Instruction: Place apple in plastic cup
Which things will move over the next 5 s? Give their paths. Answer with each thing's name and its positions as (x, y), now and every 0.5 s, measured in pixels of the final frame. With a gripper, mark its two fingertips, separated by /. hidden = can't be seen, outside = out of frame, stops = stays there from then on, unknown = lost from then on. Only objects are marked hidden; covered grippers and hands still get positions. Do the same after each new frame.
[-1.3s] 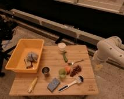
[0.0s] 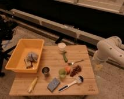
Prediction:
robot's right gripper: (95, 69)/(92, 58) (95, 69)/(92, 58) (94, 69)/(91, 58) (82, 68)/(78, 57) (74, 67)/(70, 57) (74, 70)/(69, 61) (73, 72)/(67, 63) (69, 72)/(64, 63) (68, 72)/(63, 63) (67, 72)/(62, 63) (66, 70)/(63, 66)

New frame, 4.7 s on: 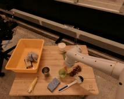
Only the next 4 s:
red-orange apple: (67, 69) (67, 68) (69, 66) (68, 68) (67, 70) (64, 71) (62, 71) stops
robot's right gripper: (67, 72)/(62, 64) (65, 68)/(64, 67) (67, 65)/(66, 64) (68, 63)/(68, 62) (66, 68)/(65, 67) (61, 70)/(61, 69) (62, 73)/(57, 66) (65, 75)/(56, 64) (66, 74)/(57, 63)

